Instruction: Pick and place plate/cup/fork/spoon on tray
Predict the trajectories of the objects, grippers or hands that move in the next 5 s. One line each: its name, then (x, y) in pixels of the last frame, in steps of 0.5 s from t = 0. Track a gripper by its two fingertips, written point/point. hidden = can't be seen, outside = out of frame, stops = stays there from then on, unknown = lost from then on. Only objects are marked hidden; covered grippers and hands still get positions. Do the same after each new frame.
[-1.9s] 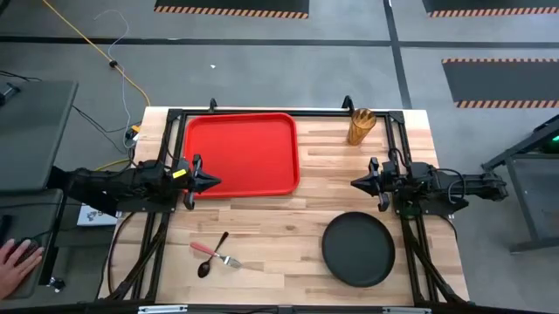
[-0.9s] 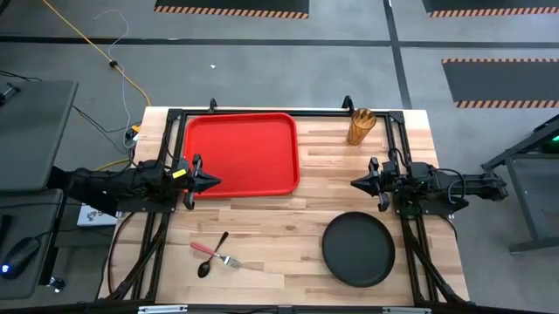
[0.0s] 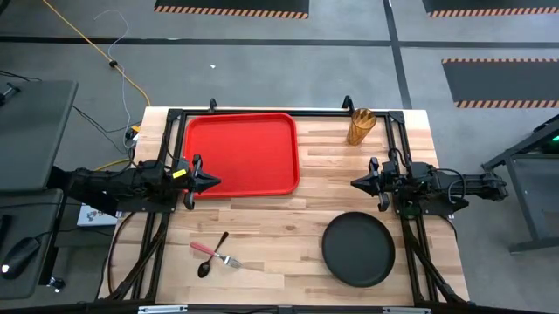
amber plastic cup: (361, 126) (361, 126) (361, 126) (361, 126) (361, 126) (361, 126) (361, 126) (362, 125) (358, 114) (317, 114) (292, 127)
robot's right gripper: (350, 184)/(350, 184) (350, 184)/(350, 184) (360, 161)/(360, 161) (379, 127)/(379, 125) (370, 110)/(382, 109) (370, 116)/(382, 116) (365, 123)/(377, 122) (370, 122)/(376, 121) (370, 109)/(370, 109) (323, 104)/(323, 104) (297, 122)/(297, 122)

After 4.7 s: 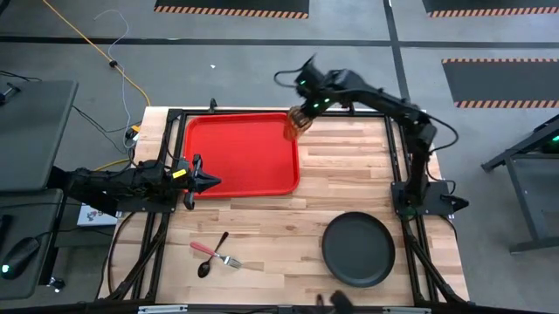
red tray: (241, 154) (241, 154) (251, 154) (260, 154) (268, 154) stops
amber plastic cup: (297, 124) (288, 129) (297, 130) (306, 131) (308, 125) stops
robot's right gripper: (305, 116)/(305, 116) (295, 121)/(295, 121) (299, 121)/(299, 121) (315, 123)/(315, 123) (314, 115)/(314, 115) (317, 115)/(317, 115) (317, 116)/(317, 116) (315, 117)/(320, 114) (318, 107)/(328, 101) (338, 130)/(345, 121) (336, 149)/(340, 138)

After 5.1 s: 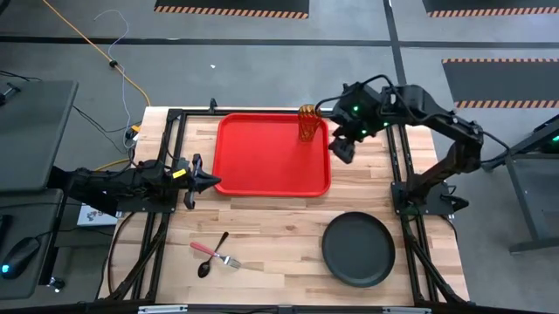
black round plate: (358, 249) (358, 249) (358, 249) (358, 249) (358, 249) (358, 249) (351, 250) (329, 249) (297, 210) (261, 160) (262, 160)
robot's left gripper: (221, 181)/(221, 181) (216, 172)/(216, 172) (220, 152)/(218, 157) (239, 148)/(239, 156) (247, 152)/(248, 159) (250, 154)/(252, 162) (250, 158)/(252, 165) (247, 153)/(247, 159) (230, 131)/(227, 142) stops
robot's right gripper: (329, 149)/(334, 138) (312, 165)/(318, 154) (335, 166)/(342, 153) (354, 203)/(359, 194) (360, 214)/(365, 205) (356, 220)/(359, 210) (354, 218)/(355, 215) (349, 223)/(349, 222) (315, 182)/(315, 182) (293, 159)/(293, 159) (292, 162)/(293, 162)

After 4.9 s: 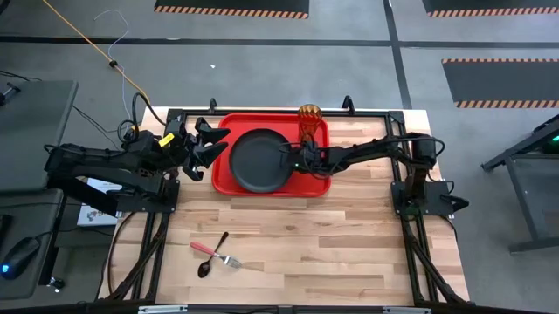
robot's left gripper: (230, 131)/(227, 142) (230, 131)/(227, 142) (230, 131)/(228, 143) (231, 132)/(228, 143) (233, 134)/(231, 145) (236, 138)/(233, 147) (247, 182)/(249, 190) (217, 255)/(213, 268) (221, 253)/(217, 266) (221, 252)/(218, 265) (222, 256)/(222, 257)
robot's right gripper: (293, 163)/(293, 163) (292, 161)/(295, 162) (298, 159)/(308, 159) (319, 173)/(326, 167) (323, 164)/(322, 160) (324, 162)/(323, 155) (323, 163)/(322, 156) (322, 165)/(322, 158) stops

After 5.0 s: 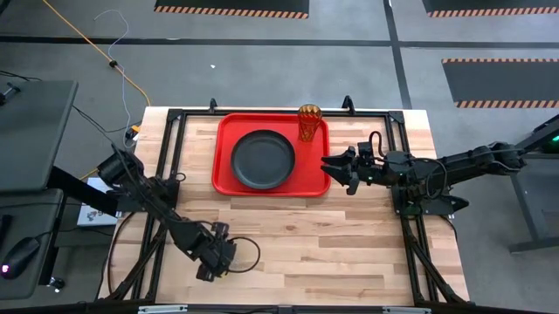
pink-handled fork: hidden hidden hidden (275, 188) (278, 191) (285, 190) (296, 187) (316, 189) (320, 182) (318, 174) (319, 171)
robot's left gripper: (222, 256)/(222, 257) (234, 235)/(234, 236) (275, 178)/(275, 178) (282, 185)/(282, 185) (283, 186)/(283, 186) (283, 185)/(283, 185) (284, 179)/(283, 181) (265, 141)/(263, 150) (261, 132)/(261, 145) stops
robot's right gripper: (321, 166)/(321, 159) (322, 165)/(321, 159) (306, 177)/(306, 169) (285, 173)/(289, 163) (276, 173)/(279, 164) (281, 168)/(281, 167) (304, 163)/(304, 163) (329, 174)/(329, 174) (322, 156)/(322, 156) (317, 150)/(317, 150) (318, 152)/(318, 152)

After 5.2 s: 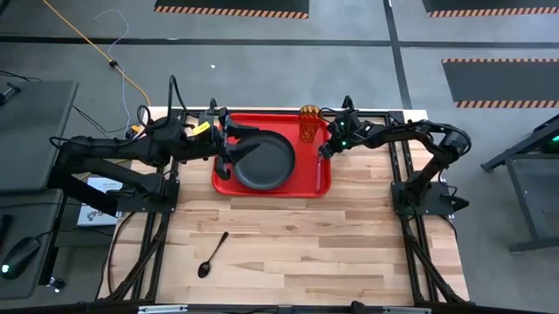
robot's left gripper: (259, 130)/(259, 142) (259, 130)/(259, 142) (260, 131)/(260, 143) (260, 132)/(260, 143) (254, 136)/(254, 147) (254, 136)/(254, 147) (254, 143)/(255, 153) (229, 212)/(232, 219) (207, 251)/(214, 257) (208, 252)/(216, 258) (210, 252)/(210, 252)
robot's right gripper: (319, 150)/(319, 150) (318, 149)/(322, 147) (328, 136)/(332, 133) (320, 146)/(321, 142) (321, 157)/(319, 150) (320, 157)/(319, 150) (320, 158)/(319, 150) (319, 158)/(318, 151) stops

